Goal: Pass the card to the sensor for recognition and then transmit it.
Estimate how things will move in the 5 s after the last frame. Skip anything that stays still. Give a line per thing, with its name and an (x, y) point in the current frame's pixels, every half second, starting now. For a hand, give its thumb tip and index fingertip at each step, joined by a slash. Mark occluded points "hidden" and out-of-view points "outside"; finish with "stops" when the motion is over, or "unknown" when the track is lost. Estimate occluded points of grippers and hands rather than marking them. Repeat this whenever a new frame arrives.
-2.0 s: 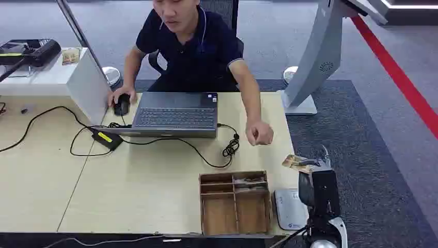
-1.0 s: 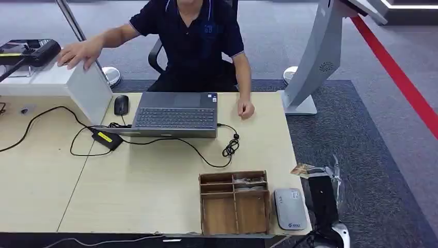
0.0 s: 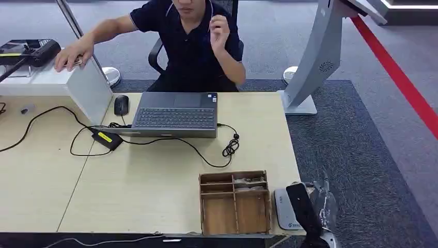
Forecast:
tan picture card: (302, 188) (298, 193) (293, 197) (290, 199) (290, 195) (294, 179) (297, 156) (284, 139) (260, 124) (250, 115) (248, 110)
robot hand: (305, 191)/(301, 186) (300, 195)/(295, 189) (295, 199)/(289, 193) (291, 201)/(285, 195) (291, 197)/(285, 191) (295, 183)/(290, 176) (299, 162)/(295, 155) (288, 151)/(291, 138) (267, 148)/(291, 122) (260, 152)/(294, 120) (264, 160)/(299, 127)
human hand on the right: (211, 25)/(214, 18) (218, 36)/(222, 29) (226, 48)/(230, 40) (227, 76)/(227, 82) (233, 91)/(237, 95) (224, 82)/(226, 85) (244, 92)/(245, 96) (273, 124)/(281, 127) (255, 116)/(261, 119) (248, 110)/(253, 112) (248, 105)/(253, 107)

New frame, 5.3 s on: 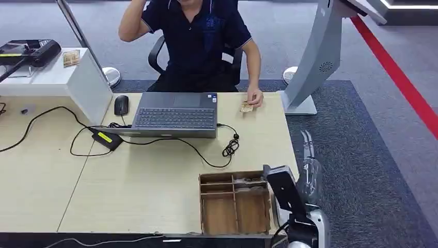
tan picture card: (248, 107) (248, 107) (249, 107) (250, 107) (250, 106) (249, 105) (250, 104) (252, 103) (257, 93) hidden hidden
robot hand: (266, 165)/(302, 131) (281, 166)/(318, 132) (284, 171)/(316, 132) (277, 179)/(308, 135) (260, 187)/(292, 140) (255, 193)/(278, 148) (257, 200)/(270, 154) (251, 202)/(265, 156) (246, 201)/(261, 156) (246, 199)/(259, 155) (240, 199)/(255, 155)
human hand on the left: outside outside outside (131, 84)/(121, 85) (144, 55)/(141, 51) (165, 5)/(178, 0) (178, 27)/(187, 25) (189, 67)/(185, 72) (186, 78)/(183, 86) (188, 78)/(186, 86) (196, 72)/(197, 82)
human hand on the right: (248, 102)/(253, 104) (248, 102)/(253, 104) (250, 103)/(255, 105) (251, 102)/(256, 106) (251, 102)/(255, 105) (251, 102)/(255, 104) (251, 101)/(255, 103) (253, 99)/(257, 102) (255, 93)/(260, 93) (234, 91)/(239, 93) (202, 74)/(207, 83)

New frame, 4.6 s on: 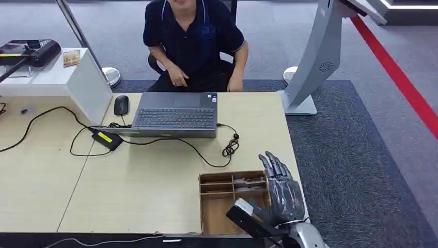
robot hand: (246, 199)/(259, 155) (239, 199)/(255, 156) (239, 200)/(254, 158) (239, 200)/(254, 159) (240, 200)/(255, 158) (240, 200)/(256, 157) (241, 200)/(256, 158) (244, 197)/(256, 158) (249, 192)/(253, 165) (249, 191)/(252, 167) (249, 190)/(251, 169)
human hand on the left: (188, 78)/(186, 86) (198, 71)/(200, 81) (196, 71)/(195, 79) (194, 70)/(192, 77) (194, 68)/(191, 75) stops
human hand on the right: (229, 91)/(233, 94) (196, 70)/(200, 80) (195, 70)/(198, 78) (194, 69)/(196, 76) stops

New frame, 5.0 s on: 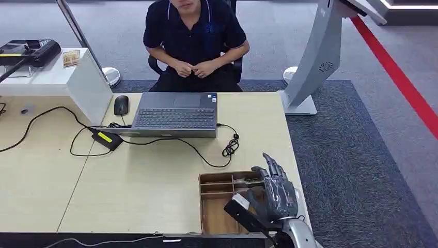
yellow picture card: (250, 189) (250, 189) (250, 189) (250, 189) (250, 189) (252, 186) (254, 182) (285, 145) (274, 132) (261, 127) (248, 122)
robot hand: (249, 190)/(251, 169) (248, 191)/(250, 169) (248, 191)/(250, 169) (247, 192)/(249, 169) (248, 191)/(246, 180) (250, 189)/(246, 183) (253, 186)/(248, 179) (289, 154)/(283, 147) (285, 140)/(274, 134) (272, 133)/(260, 129) (258, 127)/(247, 124)
human hand on the left: (194, 67)/(190, 74) (194, 67)/(190, 74) (194, 67)/(190, 74) (194, 67)/(190, 74) (194, 67)/(190, 74) (194, 67)/(190, 74) (194, 67)/(190, 74) (194, 67)/(190, 74) (194, 68)/(190, 75) (189, 73)/(185, 78) (185, 78)/(181, 82)
human hand on the right: (193, 67)/(196, 73) (193, 67)/(196, 74) (193, 68)/(196, 74) (193, 68)/(196, 74) (193, 68)/(196, 74) (193, 68)/(196, 74) (193, 68)/(196, 74) (193, 68)/(196, 74) (193, 68)/(196, 75) (211, 82)/(218, 90) (228, 96)/(240, 106)

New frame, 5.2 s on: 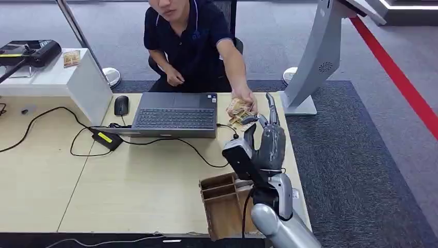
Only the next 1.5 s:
tan picture card: (237, 108) (242, 103) (247, 99) (252, 95)
yellow picture card: (243, 120) (246, 113) (249, 105) (252, 98)
robot hand: (253, 125)/(242, 122) (247, 129)/(251, 115) (241, 132)/(260, 109) (235, 136)/(270, 102)
human hand on the left: (183, 80)/(179, 84) (166, 88)/(160, 91) (148, 97)/(141, 99) (131, 105)/(123, 107)
human hand on the right: (235, 102)/(248, 112) (240, 101)/(250, 109) (245, 99)/(251, 106) (250, 98)/(252, 103)

